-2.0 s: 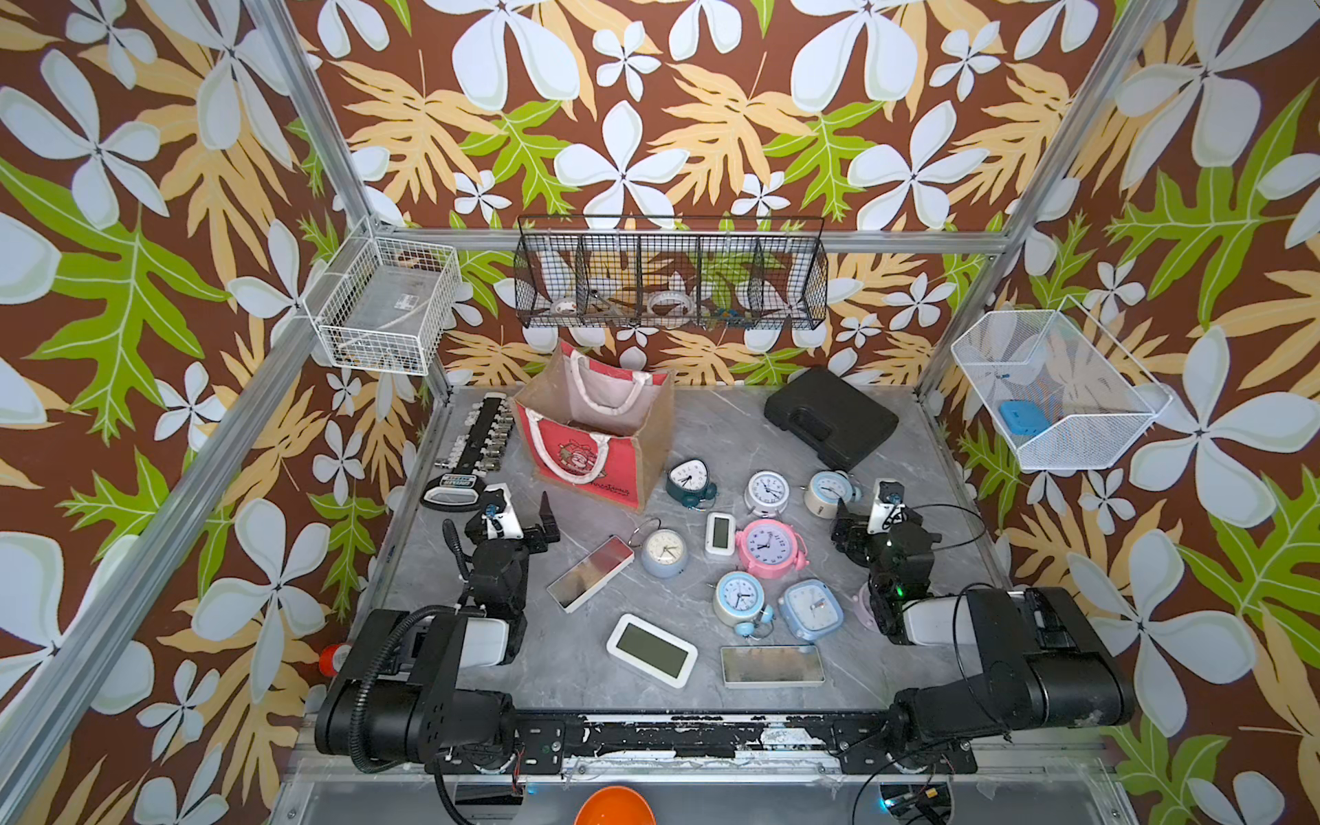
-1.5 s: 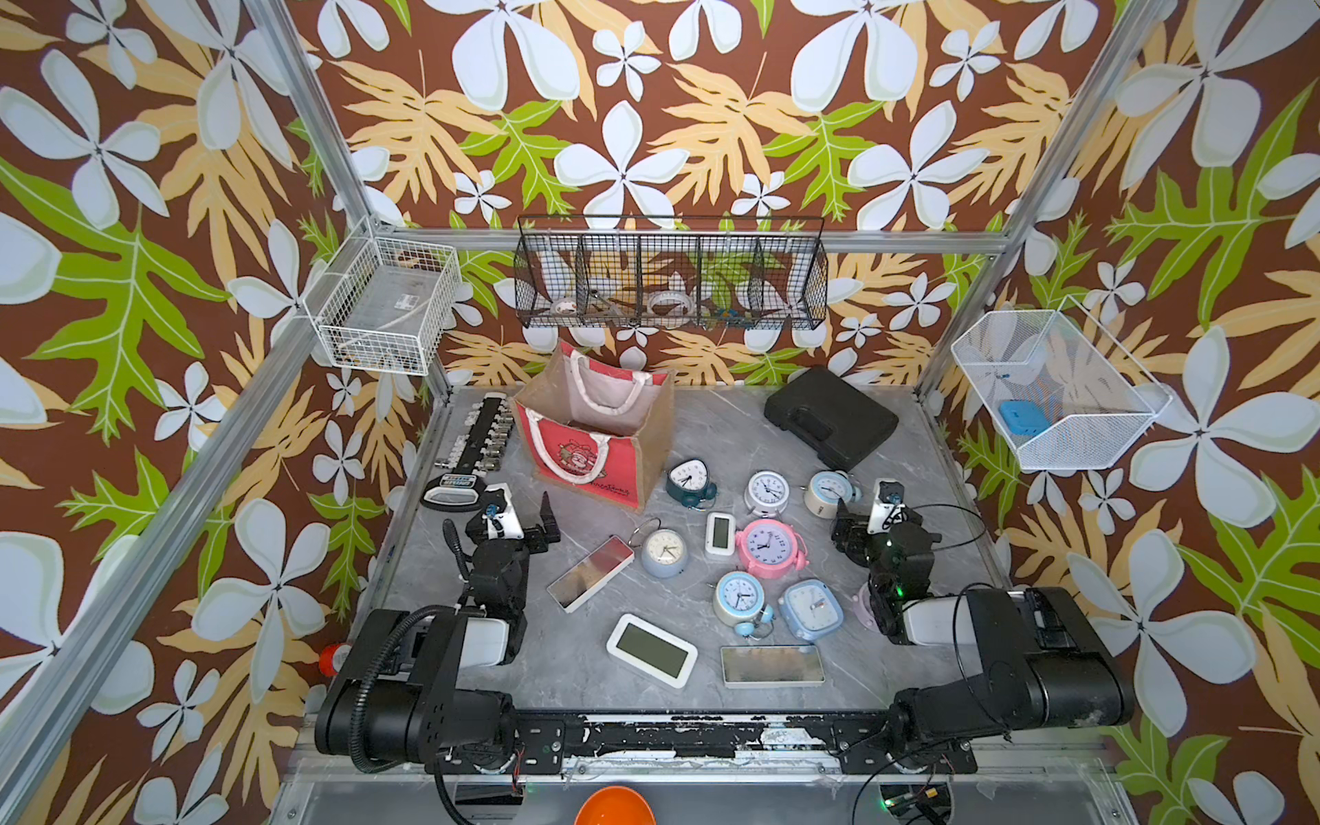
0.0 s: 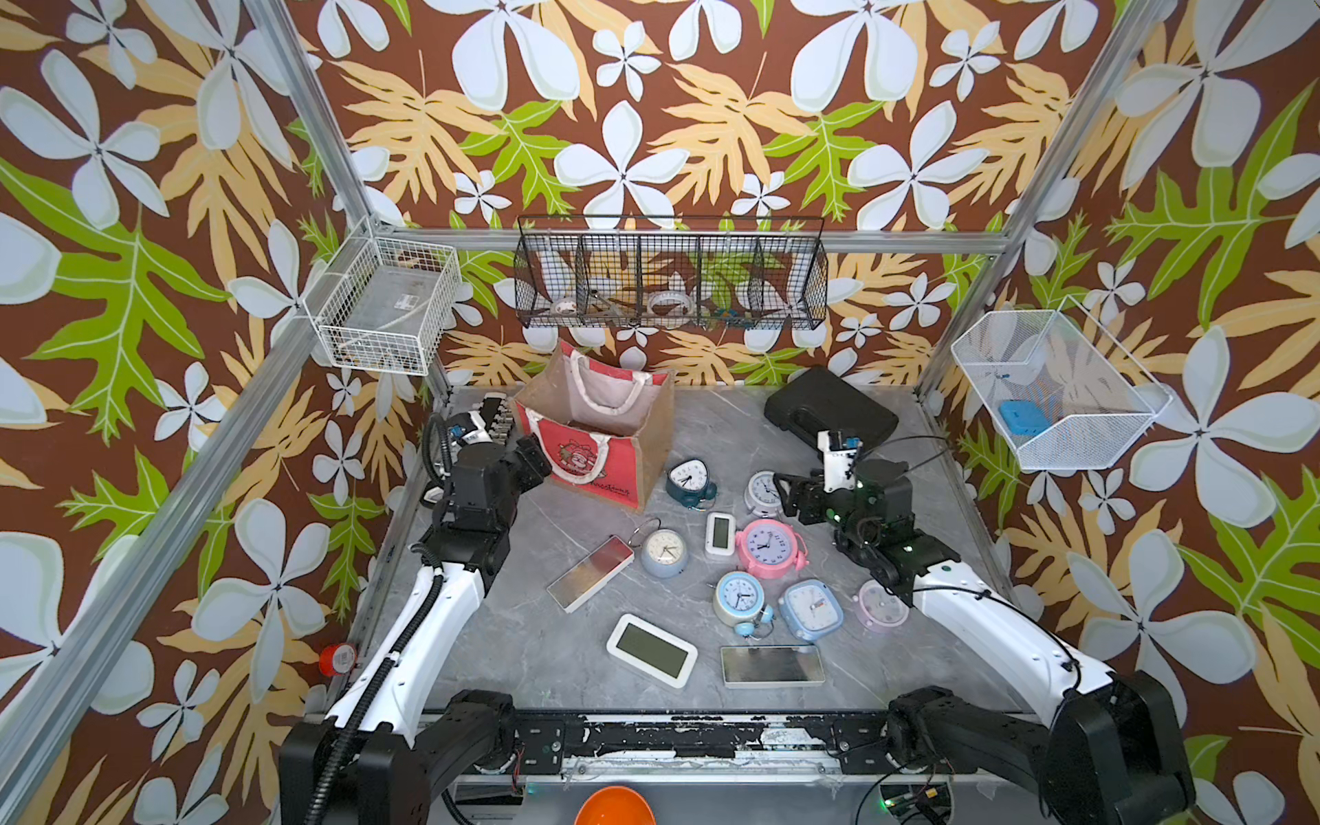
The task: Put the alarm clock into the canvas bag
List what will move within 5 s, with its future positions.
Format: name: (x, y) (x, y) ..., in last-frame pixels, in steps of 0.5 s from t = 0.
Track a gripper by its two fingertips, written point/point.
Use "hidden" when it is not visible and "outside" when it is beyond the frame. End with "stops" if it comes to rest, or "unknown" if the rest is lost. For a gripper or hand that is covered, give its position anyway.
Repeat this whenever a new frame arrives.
red and tan canvas bag: (594, 429) (595, 428) (596, 428) (595, 428) (587, 433) (573, 449) (559, 472) (551, 487) (528, 516) (544, 519) (572, 527)
robot's left gripper: (497, 457)/(535, 436) (547, 419)/(581, 389) (560, 439)/(596, 409) (580, 442)/(606, 419) (576, 395)/(579, 394) (546, 421)/(549, 421) (527, 450)/(530, 451) (516, 448)/(519, 449) (495, 475)/(498, 475) (527, 496)/(529, 496) (566, 529)/(568, 529)
robot's right gripper: (775, 477)/(809, 474) (750, 477)/(783, 471) (754, 477)/(788, 471) (756, 476)/(790, 470) (758, 475)/(793, 469) (720, 476)/(753, 467) (610, 456)/(638, 452) (601, 458)/(611, 458) (577, 506)/(578, 506) (627, 507)/(628, 507) (691, 491)/(692, 491)

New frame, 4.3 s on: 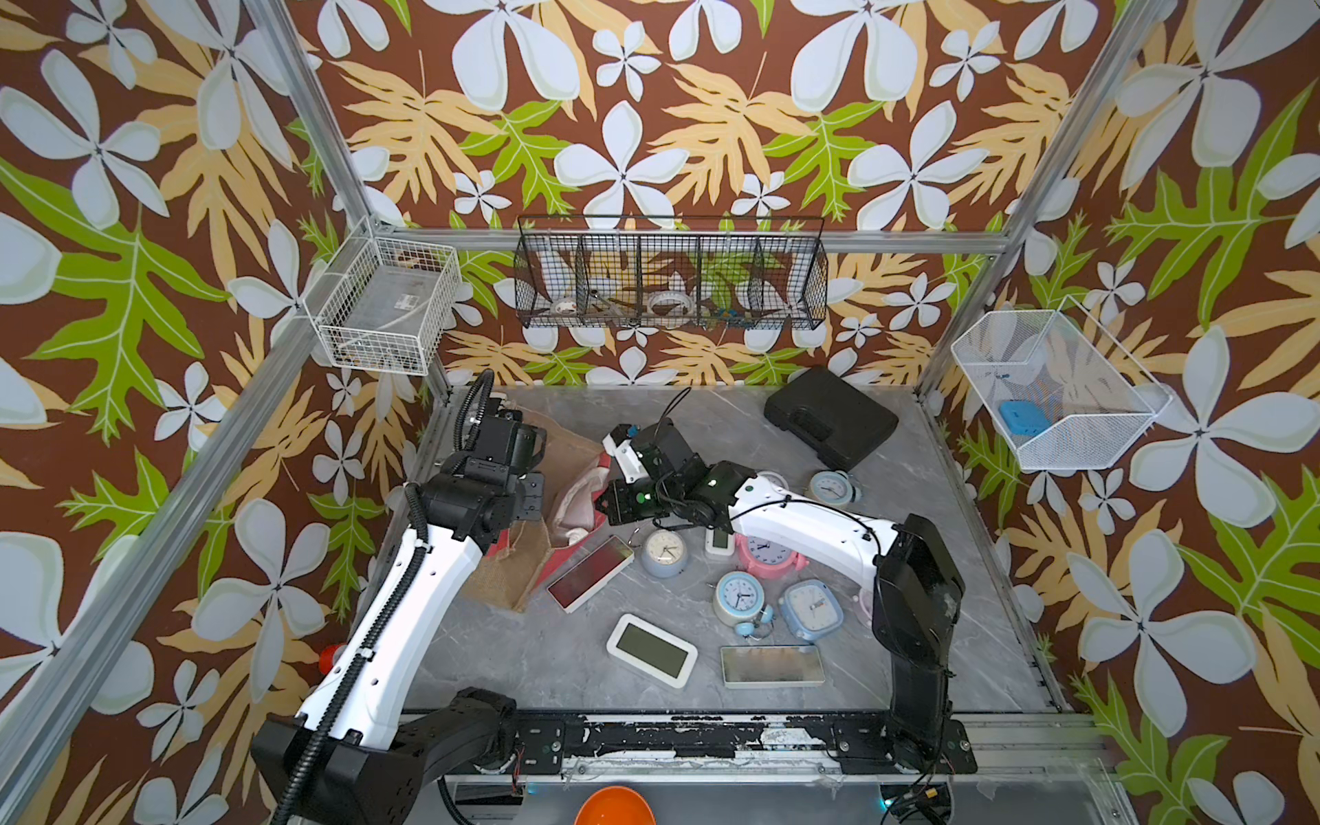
red and tan canvas bag: (530, 516) (559, 523) (585, 529) (565, 517) (551, 514) stops
robot's left gripper: (511, 489)/(514, 489) (550, 515)/(553, 515) (572, 526)/(574, 526) (485, 477)/(524, 473) (476, 448)/(513, 445) (476, 457)/(505, 450) (496, 456)/(510, 453) stops
robot's right gripper: (596, 506)/(596, 506) (660, 503)/(660, 503) (694, 478)/(695, 478) (645, 472)/(659, 469) (637, 474)/(654, 469) (682, 465)/(700, 461) (715, 466)/(732, 463) (666, 575)/(686, 561) (638, 674)/(674, 628) (647, 682)/(677, 642) (648, 674)/(671, 645)

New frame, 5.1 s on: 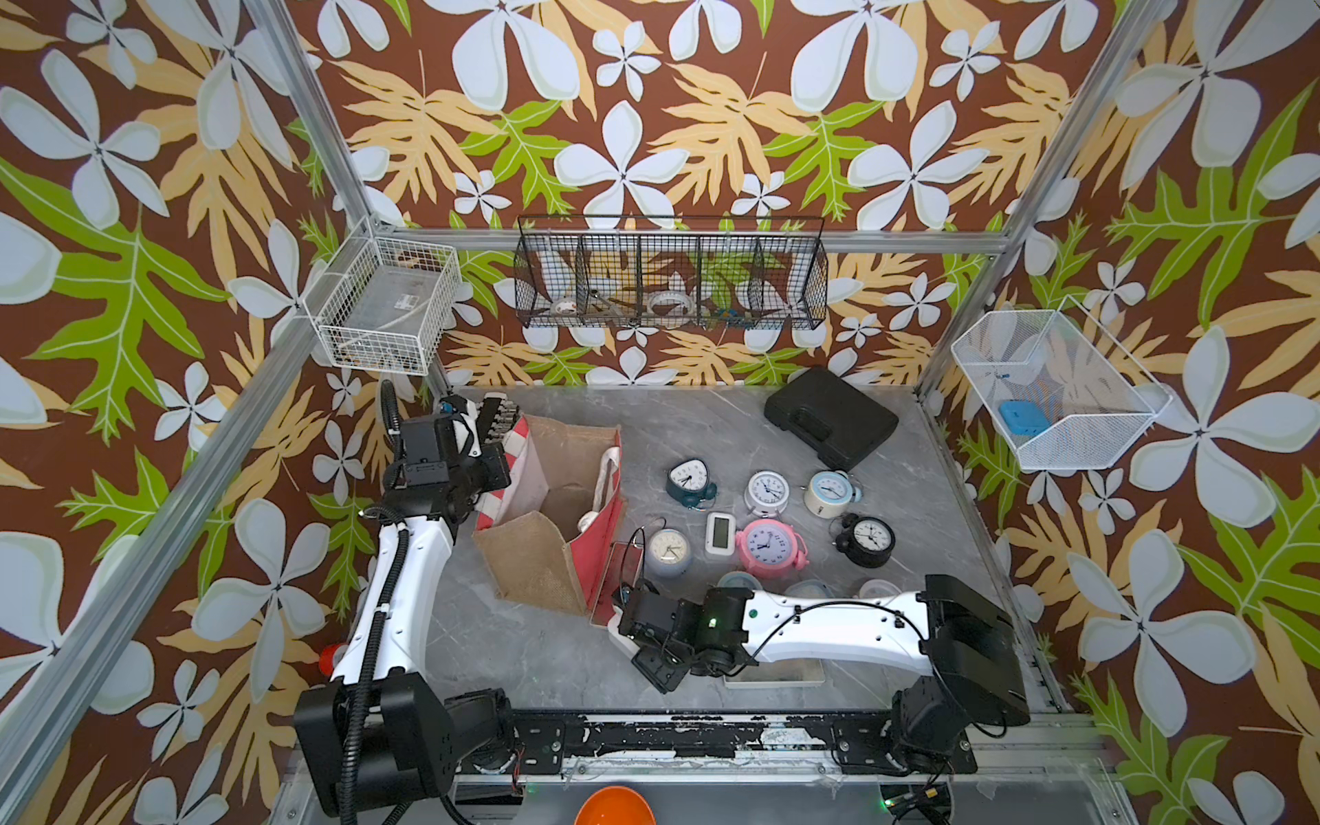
white rectangular digital clock: (650, 646) (629, 565) (586, 478) (561, 469) (548, 475) (551, 496) (553, 508) stops
robot's right gripper: (645, 667)/(668, 637) (624, 593)/(653, 569) (568, 497)/(601, 490) (524, 454)/(556, 462) (525, 475)/(553, 488) (532, 494)/(559, 507) (530, 497)/(560, 513) (525, 474)/(562, 493) (542, 449)/(586, 457) (614, 460)/(662, 452) (699, 518)/(745, 504)

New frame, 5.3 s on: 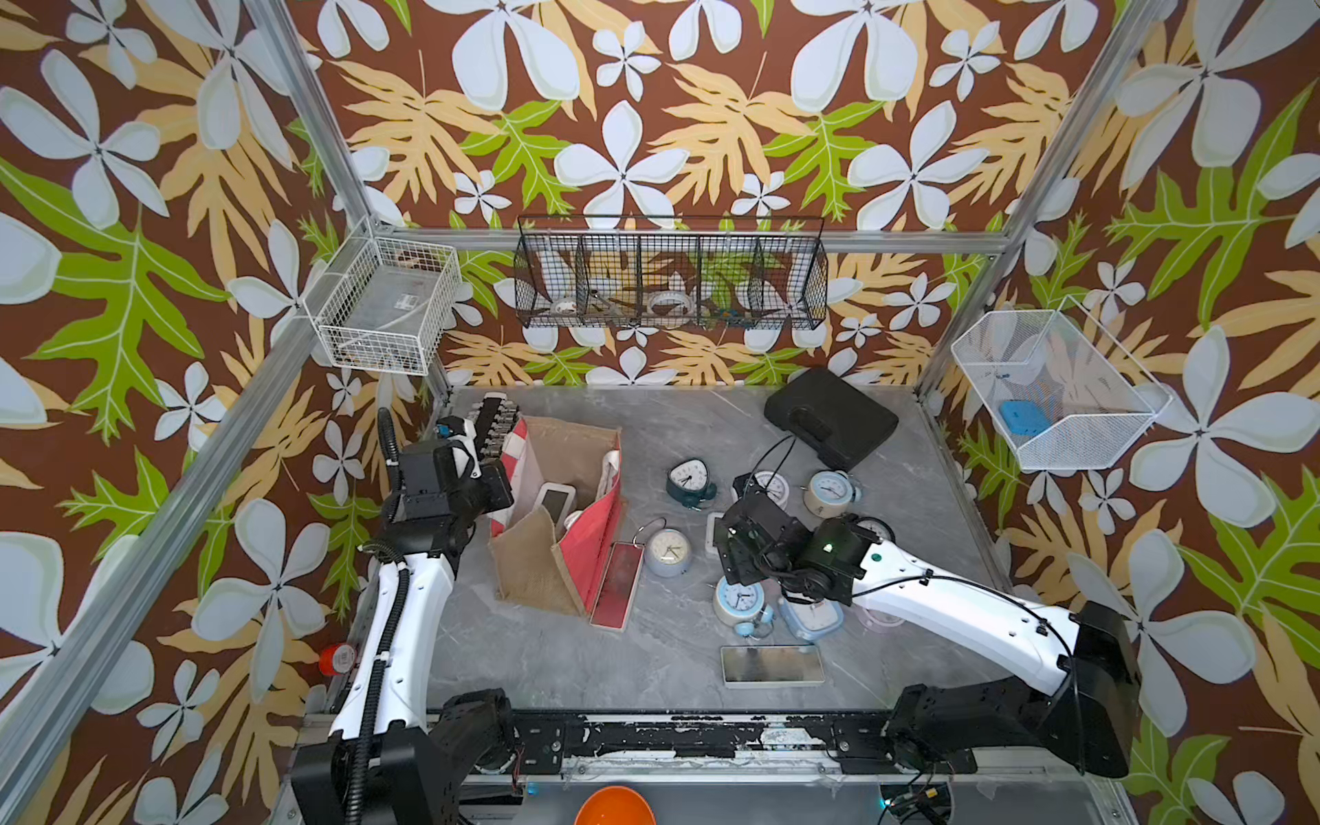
light blue twin-bell alarm clock: (742, 602) (742, 602) (742, 602) (742, 602) (740, 598) (726, 581) (672, 526) (619, 470) (568, 457) (561, 475) hidden
robot's right gripper: (725, 552)/(770, 537) (724, 592)/(770, 578) (719, 597)/(768, 578) (714, 610)/(760, 588) (714, 607)/(752, 589) (707, 586)/(742, 571) (675, 531)/(711, 516) (600, 473)/(639, 459) (542, 449)/(580, 439) (539, 469)/(577, 466) (553, 487)/(589, 491)

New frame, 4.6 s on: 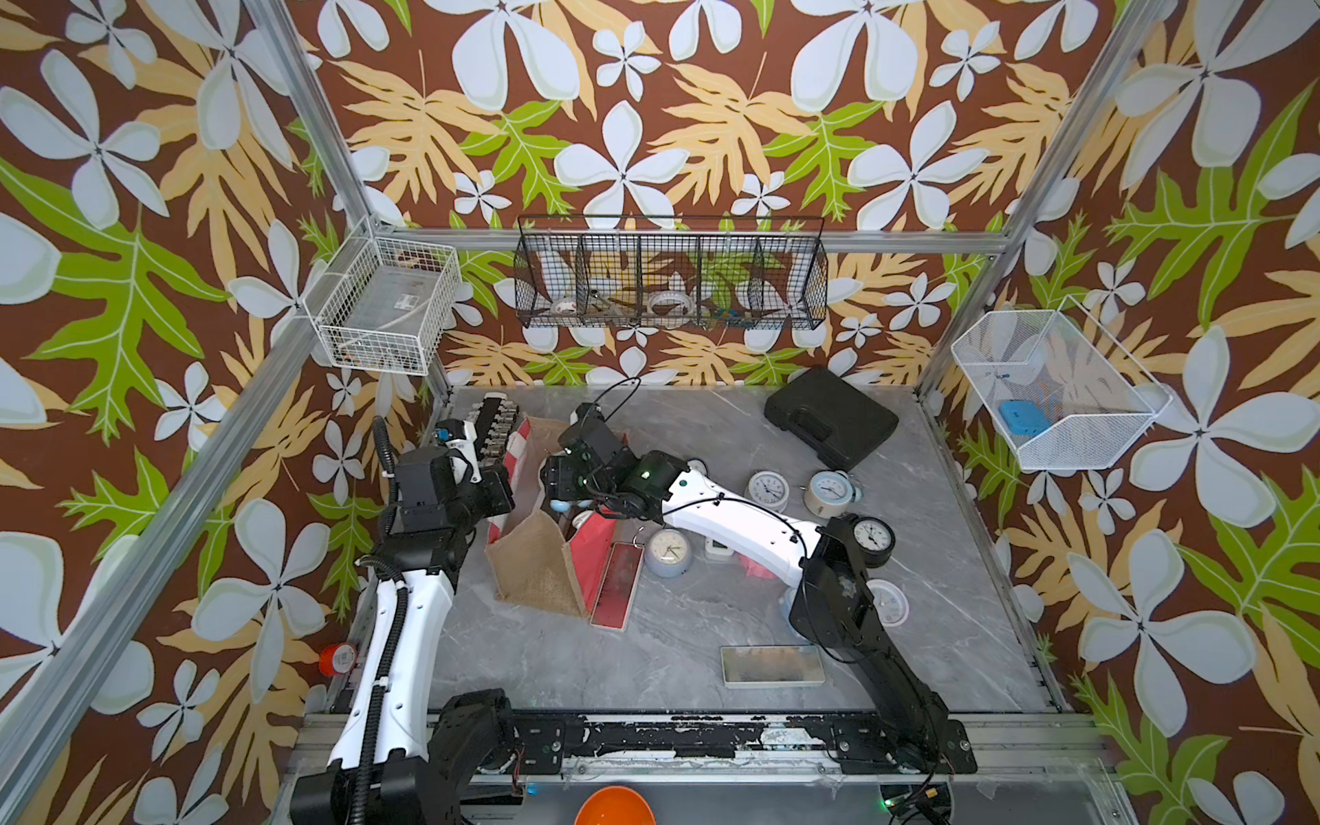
light blue twin-bell alarm clock: (563, 483) hidden hidden (590, 518) (591, 519) (591, 520) (584, 520) stops
robot's left gripper: (503, 471)/(505, 471) (500, 471)/(503, 471) (498, 471)/(500, 470) (500, 473)/(503, 472) (494, 487)/(502, 484) (494, 486)/(496, 485) (490, 491)/(493, 490) stops
robot's right gripper: (543, 474)/(581, 474) (559, 488)/(595, 494) (571, 491)/(607, 501) (568, 477)/(615, 492) (562, 461)/(611, 476) (567, 445)/(620, 450) (633, 493)/(683, 486) (622, 581)/(666, 568) (609, 606)/(652, 595) (604, 607)/(646, 596) (621, 609)/(660, 599)

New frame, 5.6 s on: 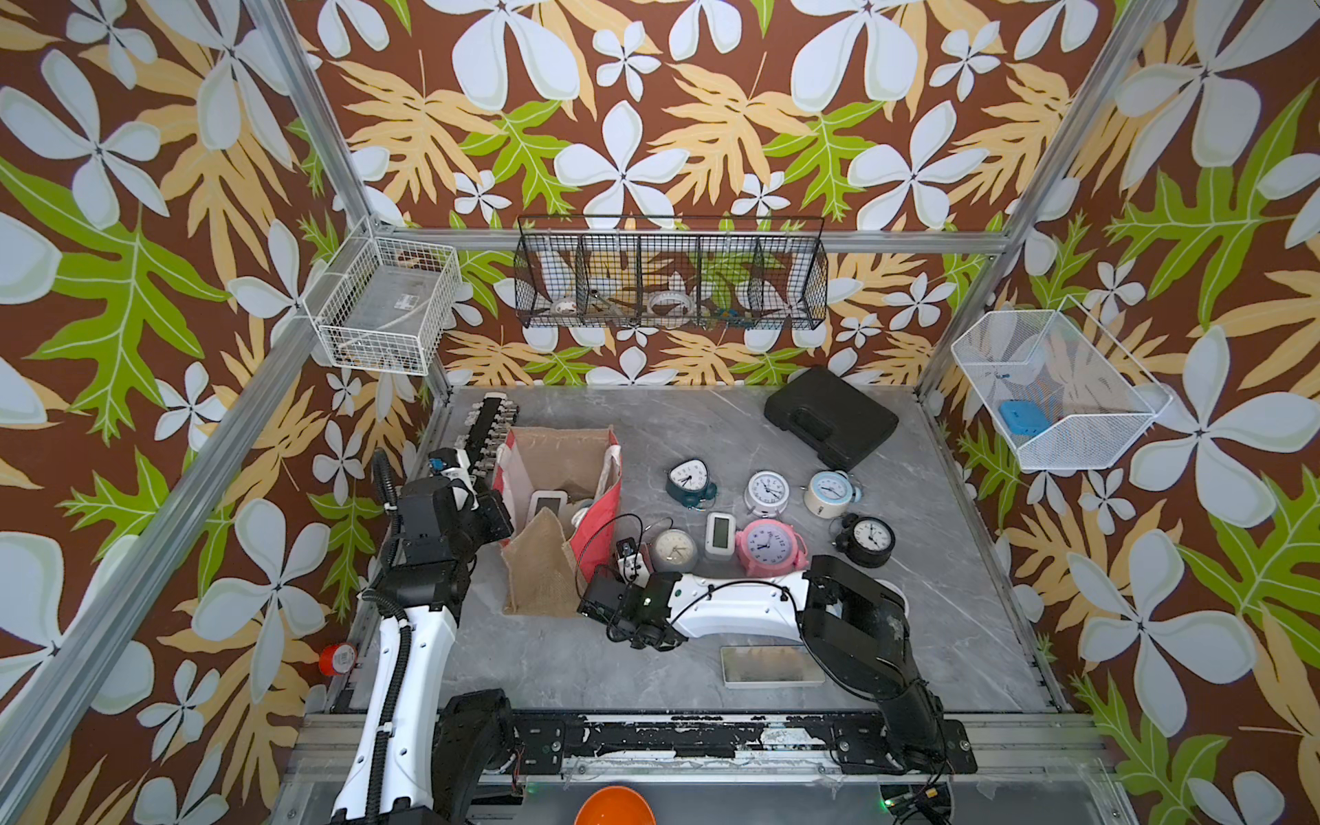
rectangular mirror-faced clock: (627, 586) (629, 576) (631, 567) (641, 527) (594, 476) (559, 458) (551, 479) (544, 514) (541, 540) stops
robot's right gripper: (623, 607)/(661, 595) (624, 600)/(656, 590) (633, 586)/(663, 578) (636, 544)/(668, 537) (586, 494)/(617, 484) (549, 474)/(577, 463) (549, 496)/(571, 480) (559, 538)/(574, 517) (558, 585)/(567, 562) (558, 608)/(571, 568) (551, 590)/(568, 546)

